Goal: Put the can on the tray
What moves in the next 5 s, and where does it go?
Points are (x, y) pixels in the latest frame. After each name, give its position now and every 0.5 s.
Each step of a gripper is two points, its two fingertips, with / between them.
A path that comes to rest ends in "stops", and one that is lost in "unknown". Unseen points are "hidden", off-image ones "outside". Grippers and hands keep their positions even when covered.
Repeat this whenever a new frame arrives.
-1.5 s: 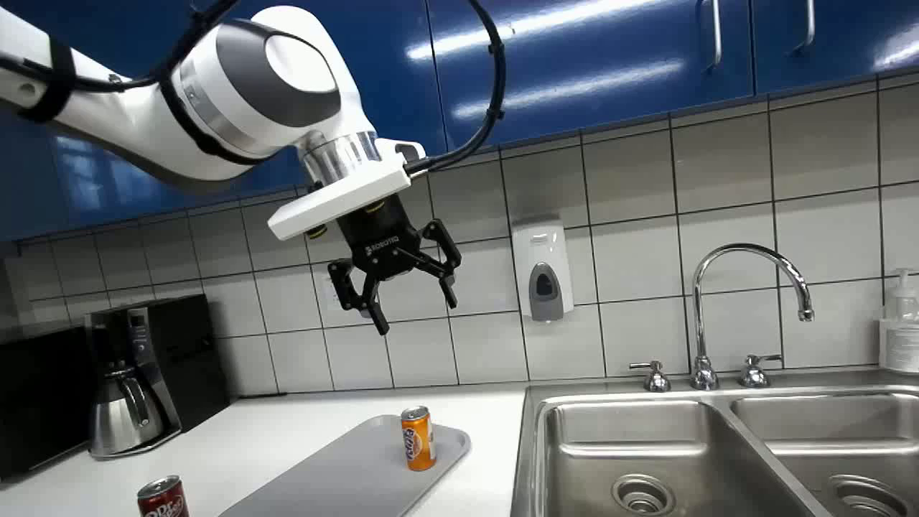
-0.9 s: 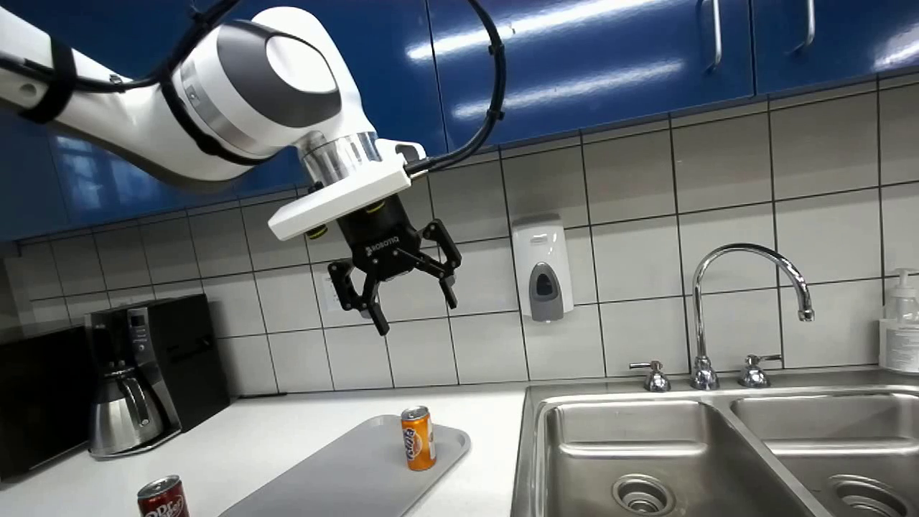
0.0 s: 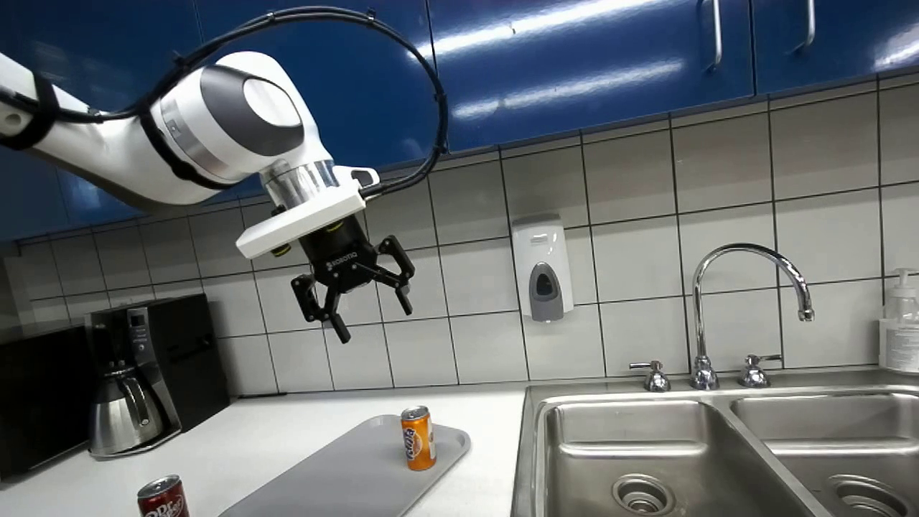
gripper: (410, 313)/(352, 340) (387, 328)/(333, 355) (365, 341)/(313, 366) (345, 348)/(296, 369) (318, 358)/(270, 376) (292, 364)/(244, 381) (271, 374)/(222, 390) (248, 387)/(198, 404) (229, 394)/(175, 409) (212, 411)/(154, 429) (192, 431)/(129, 451)

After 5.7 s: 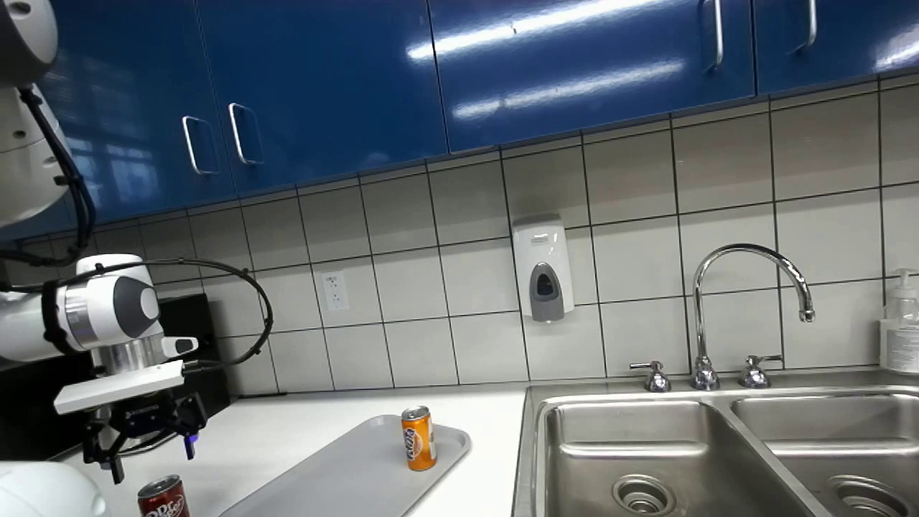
dark red Dr Pepper can: (165, 511) (165, 511) (164, 513) (161, 514) (161, 514) (163, 513) (164, 512) (165, 508) (165, 494) (165, 480) (182, 467)
gripper: (191, 456)/(125, 479) (187, 469)/(120, 494) (182, 487)/(114, 513) (182, 501)/outside (191, 505)/outside (200, 502)/outside (201, 499)/outside (189, 507)/outside (188, 506)/outside (190, 475)/(147, 493) (202, 456)/(160, 473)

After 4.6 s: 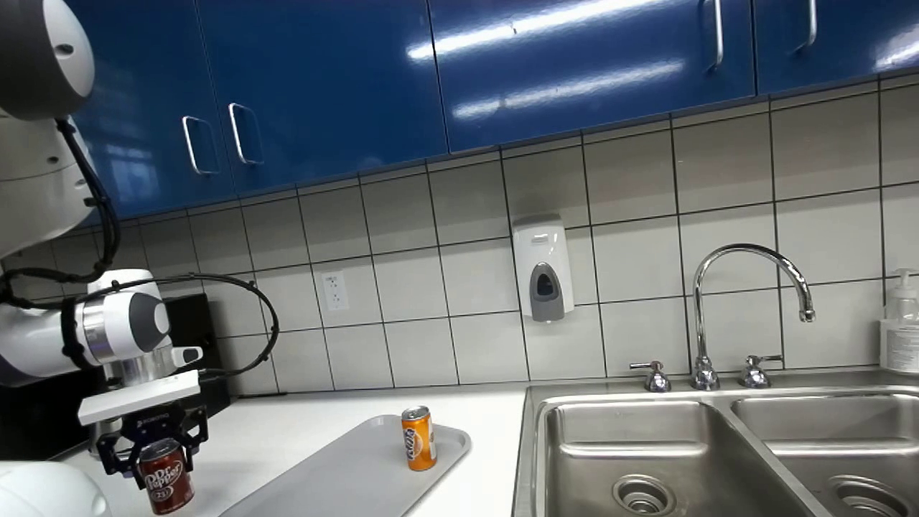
dark red Dr Pepper can: (165, 477) (186, 465) (212, 463) (236, 469) (258, 477) (270, 484) (273, 489) (276, 495) stops
gripper: (190, 469)/(147, 487) (207, 455)/(165, 471) (233, 455)/(194, 471) (259, 461)/(220, 476) (282, 468)/(244, 484) (293, 479)/(254, 494) (294, 483)/(252, 499) (301, 475)/(245, 497) (309, 452)/(256, 472) (311, 425)/(259, 445) (321, 404)/(271, 423)

